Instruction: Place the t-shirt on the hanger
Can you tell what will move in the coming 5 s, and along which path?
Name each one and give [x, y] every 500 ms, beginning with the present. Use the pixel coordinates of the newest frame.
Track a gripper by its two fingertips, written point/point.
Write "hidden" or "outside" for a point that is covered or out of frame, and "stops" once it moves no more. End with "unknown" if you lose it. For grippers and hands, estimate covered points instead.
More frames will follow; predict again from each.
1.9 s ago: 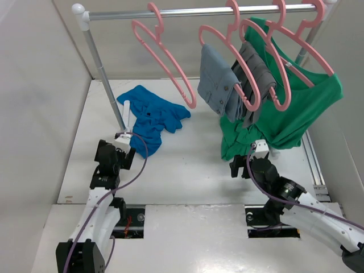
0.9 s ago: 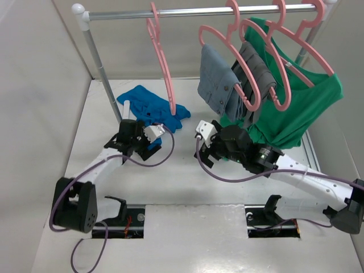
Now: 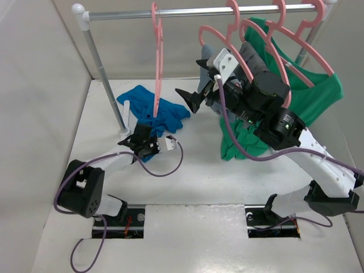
pink hanger: [158, 60] [157, 60] [157, 59] [162, 57] [162, 56] [162, 52] [166, 49] [170, 47] [168, 49] [165, 69] [172, 97]
blue t-shirt: [152, 118] [156, 123] [156, 123] [156, 123] stops
robot's left gripper: [152, 147]/[152, 148] [163, 154]/[161, 170] [161, 154]/[161, 170] [160, 155]/[160, 171] [159, 156]/[160, 172] [159, 155]/[159, 172] [158, 155]/[159, 172] [158, 154]/[159, 171] [156, 153]/[157, 170] [156, 141]/[161, 158] [159, 148]/[163, 168]
robot's right gripper: [176, 87]/[196, 60] [157, 46]/[184, 23] [137, 55]/[165, 39] [152, 62]/[174, 53] [174, 58]/[197, 49] [167, 56]/[184, 40] [161, 55]/[175, 40] [162, 61]/[170, 53] [158, 62]/[165, 52] [168, 86]/[172, 75] [176, 118]/[179, 108]

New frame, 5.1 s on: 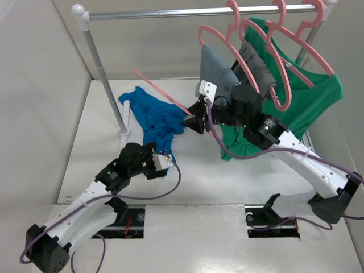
pink hanger: [175, 104] [189, 123] [192, 142] [193, 142] [191, 138] [192, 136] [197, 131] [207, 125] [213, 119] [216, 117] [219, 118]
blue t-shirt: [156, 126] [156, 126] [156, 126] [156, 126] [156, 126] [156, 126] [156, 126] [156, 126] [157, 127] [158, 128] [163, 139]
robot's left gripper: [156, 149]/[161, 165] [142, 118]/[156, 139] [164, 119]/[167, 142] [165, 133]/[165, 135] [164, 136]/[164, 137] [162, 135]/[162, 137] [153, 121]/[159, 143] [152, 119]/[156, 124] [154, 113]/[162, 122] [167, 119]/[168, 120] [182, 146]/[182, 147]
robot's right gripper: [180, 122]/[183, 112] [193, 140]/[196, 131] [187, 153]/[187, 144] [185, 148]/[188, 129] [174, 138]/[176, 125] [172, 135]/[172, 134] [186, 129]/[187, 128] [198, 117]/[199, 117] [209, 110]/[210, 109] [210, 111]/[210, 110] [212, 111]/[213, 110]

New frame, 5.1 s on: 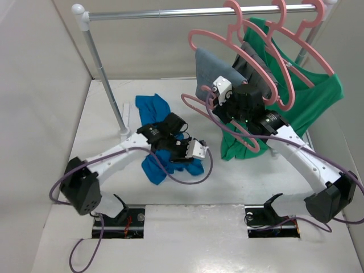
pink hanger: [220, 118] [216, 125] [216, 130] [217, 134] [220, 139] [194, 148] [224, 142] [232, 142] [230, 138] [230, 137] [233, 135]
blue t-shirt: [165, 142] [170, 147] [171, 147] [172, 147] [172, 145] [172, 145] [184, 137] [187, 135] [179, 131] stops
robot's left gripper: [191, 155]/[189, 161] [167, 142]/[169, 151] [158, 150]/[158, 164] [158, 144]/[158, 145] [159, 130]/[160, 131] [160, 129]/[161, 129] [160, 129]/[161, 130] [165, 134]/[165, 135] [143, 129]/[147, 140] [182, 142]/[177, 162] [188, 151]/[188, 153]
robot's right gripper: [213, 110]/[214, 110] [209, 117]/[209, 116] [205, 122]/[206, 121] [207, 128]/[207, 127] [210, 137]/[210, 136] [184, 147]/[184, 146] [215, 133]/[215, 132] [221, 131]/[221, 131] [219, 129]/[220, 128] [219, 129]/[219, 128] [223, 126]/[224, 125]

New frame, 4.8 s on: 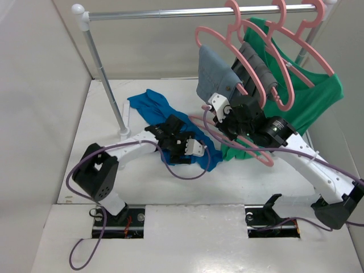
pink hanger: [230, 136] [237, 132] [236, 127] [236, 125] [233, 127] [231, 132] [234, 136] [233, 141] [225, 146] [212, 147] [204, 148]
blue t-shirt: [178, 131] [177, 132] [175, 131] [176, 132] [176, 132] [175, 131] [175, 131] [175, 133] [175, 135] stops
robot's left gripper: [187, 145]/[184, 161] [186, 151]/[185, 151] [199, 129]/[199, 130] [192, 112]/[193, 124] [175, 115]/[180, 137] [175, 147]/[180, 163] [178, 153]/[181, 163] [174, 152]/[174, 152] [168, 140]/[169, 141] [168, 140]/[169, 140] [176, 138]/[176, 139]
robot's right gripper: [220, 128]/[221, 127] [228, 123]/[228, 122] [226, 116]/[227, 116] [226, 116]/[227, 115] [219, 119]/[219, 118] [223, 127]/[224, 126] [226, 129]/[227, 128] [223, 134]/[223, 133] [215, 144]/[215, 143] [206, 141]/[206, 140] [199, 146]/[199, 145]

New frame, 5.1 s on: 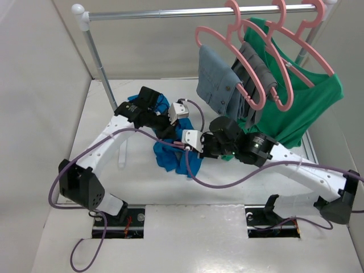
pink hanger: [202, 148] [204, 143] [199, 144] [196, 145] [195, 144] [194, 144] [193, 140] [190, 131] [190, 127] [185, 132] [181, 136]
blue t-shirt: [173, 138] [171, 137] [171, 140] [169, 139] [167, 138] [168, 138] [167, 139] [165, 139] [165, 139] [163, 139] [161, 139]
robot's left gripper: [177, 136]/[177, 137] [181, 130]/[181, 131] [182, 128]/[180, 143] [165, 118]/[165, 139] [160, 119]/[159, 142] [167, 139]/[166, 144] [170, 142]/[170, 144] [166, 139]/[166, 141] [167, 137]/[167, 139] [163, 143]/[163, 145] [160, 146]/[161, 147]
robot's right gripper: [197, 148]/[197, 147] [196, 141]/[196, 139] [189, 141]/[190, 140] [187, 143]/[188, 142] [186, 144]/[186, 142] [186, 144]/[187, 142] [186, 141]/[186, 140] [195, 141]/[208, 126] [194, 151]/[205, 145] [183, 152]/[193, 149] [192, 151]/[192, 151]

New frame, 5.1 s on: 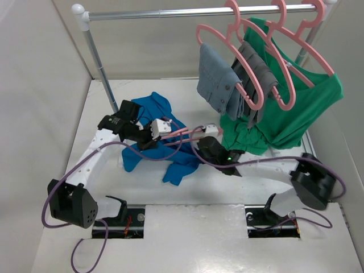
pink hanger: [180, 137] [176, 144] [178, 148] [182, 146] [184, 150] [184, 153] [186, 153] [188, 149] [184, 137] [177, 123] [159, 100]
blue t-shirt: [161, 139] [165, 139] [169, 140] [169, 140] [170, 140] [170, 140] [172, 141] [173, 142] [176, 141] [176, 136] [163, 123]
robot's left gripper: [157, 145]/[158, 147] [154, 155]/[154, 157] [150, 155]/[150, 157] [150, 151]/[150, 153] [157, 153]/[157, 155] [158, 153]/[157, 155] [155, 152]/[154, 154] [154, 138]/[153, 151] [134, 105]/[145, 127] [120, 100]/[140, 116] [82, 100]/[112, 100]
robot's right gripper: [199, 153]/[199, 153] [223, 153]/[223, 153] [228, 148]/[228, 148] [217, 146]/[217, 146] [197, 153]/[202, 142] [187, 158]/[189, 143] [186, 154]/[186, 153] [196, 156]/[196, 154] [190, 144]/[190, 143] [186, 133]/[187, 132] [161, 98]/[162, 97]

